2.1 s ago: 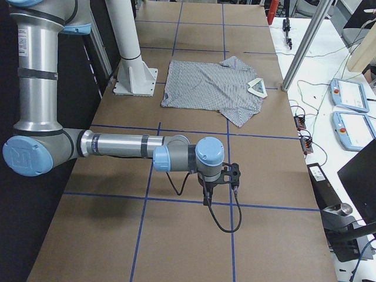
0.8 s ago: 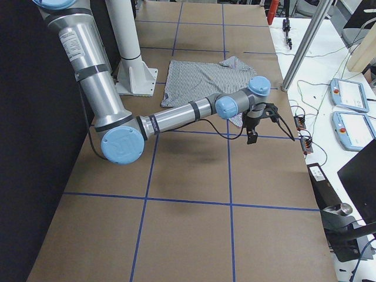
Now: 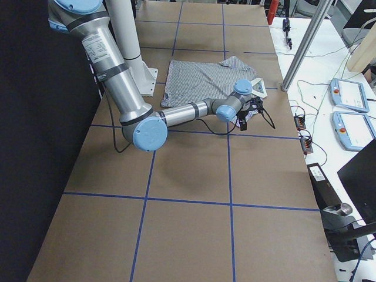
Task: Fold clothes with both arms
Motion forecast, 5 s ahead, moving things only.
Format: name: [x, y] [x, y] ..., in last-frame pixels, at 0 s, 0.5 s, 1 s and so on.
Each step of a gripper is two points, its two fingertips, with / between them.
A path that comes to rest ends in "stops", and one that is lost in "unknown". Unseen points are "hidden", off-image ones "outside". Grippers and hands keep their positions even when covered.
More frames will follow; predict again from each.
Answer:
robot's left gripper: outside/[227, 6] [232, 0]/[227, 6] [231, 0]/[227, 6] [231, 0]/[227, 6] [232, 0]/[227, 6] [232, 0]/[227, 6] [231, 0]/[227, 6] [231, 0]/[227, 6] [232, 0]/[227, 6] [231, 8]/[229, 13] [228, 34]/[229, 38]
robot's right gripper: [239, 117]/[242, 130] [236, 115]/[240, 127] [235, 118]/[239, 130] [236, 120]/[239, 130] [239, 122]/[239, 123] [240, 113]/[240, 113] [235, 99]/[235, 99] [239, 92]/[239, 93] [242, 90]/[243, 95] [236, 82]/[238, 92] [230, 85]/[233, 96]

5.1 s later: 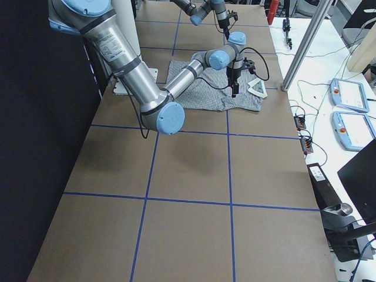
robot's left gripper: [228, 40]/[229, 45] [230, 52]/[232, 57] [231, 54]/[233, 60] [231, 55]/[233, 61] [231, 55]/[233, 61] [232, 56]/[234, 61] [234, 60]/[234, 60] [234, 57]/[234, 57] [237, 65]/[237, 65] [240, 69]/[242, 71] [235, 63]/[238, 68]

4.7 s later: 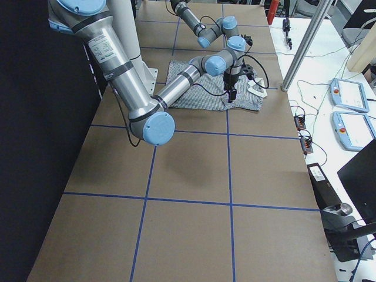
robot's left gripper: [239, 67]/[242, 72] [229, 58]/[231, 63] [214, 46]/[214, 51] [207, 41]/[206, 45] stops
robot's right gripper: [226, 91]/[230, 102] [219, 88]/[221, 99] [200, 92]/[199, 103] [182, 94]/[179, 105] [170, 98]/[166, 107] [168, 99]/[164, 109] [166, 99]/[163, 109] [165, 100]/[161, 109] [164, 99]/[161, 108] [167, 100]/[164, 109] [167, 102]/[164, 110]

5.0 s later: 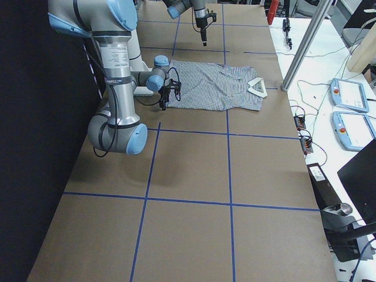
robot's left gripper: [205, 43]/[205, 47] [205, 43]/[205, 47] [203, 44]/[202, 49] [184, 55]/[187, 60] [173, 58]/[176, 65] [172, 59]/[175, 65] [171, 59]/[174, 65] [171, 60]/[174, 65] [171, 61]/[173, 65] [172, 63]/[172, 63] [171, 61]/[171, 61]
robot's right gripper: [167, 102]/[164, 110] [166, 105]/[165, 107] [166, 104]/[166, 104] [167, 98]/[167, 99] [169, 97]/[169, 97] stops

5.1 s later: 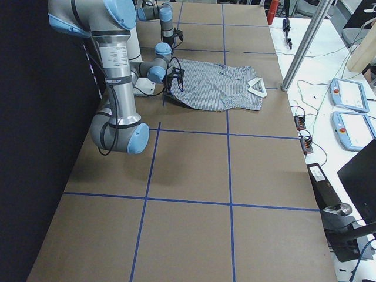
striped polo shirt: [213, 85] [204, 83] [199, 82] [205, 84] [211, 86] [214, 85] [216, 85] stops
robot's left gripper: [170, 60]/[170, 60] [159, 53]/[159, 53] [155, 44]/[155, 44] [172, 46]/[172, 46] [196, 46]/[196, 46] [218, 52]/[218, 52] [227, 54]/[227, 54] [229, 55]/[229, 55] [228, 56]/[228, 56] [227, 54]/[229, 58] [226, 50]/[229, 56]
robot's right gripper: [169, 94]/[169, 94] [160, 91]/[159, 91] [153, 89]/[153, 90] [180, 87]/[180, 87] [210, 90]/[210, 91] [229, 96]/[229, 97] [234, 100]/[234, 101] [238, 97]/[238, 98] [238, 96]/[238, 97] [237, 91]/[236, 102] [224, 93]/[222, 105]

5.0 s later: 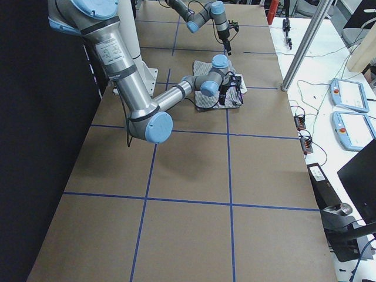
striped polo shirt: [219, 85] [219, 85] [219, 85] [218, 85] [218, 86] [213, 89] [193, 101] [187, 104] stops
robot's left gripper: [226, 50]/[229, 56] [226, 50]/[229, 55] [225, 49]/[228, 54] [224, 50]/[227, 55] [224, 50]/[227, 55] [224, 49]/[227, 54] [224, 49]/[226, 54] [219, 53]/[222, 57] [192, 63]/[197, 68] [175, 71]/[180, 77] [176, 75]/[181, 80]
robot's right gripper: [225, 93]/[222, 105] [205, 95]/[203, 106] [200, 101]/[198, 111] [200, 103]/[198, 111] [199, 106]/[199, 107] [193, 108]/[193, 108] [165, 117]/[165, 117] [150, 111]/[149, 116] [172, 90]/[169, 102] [183, 85]/[179, 98] [184, 86]/[180, 98]

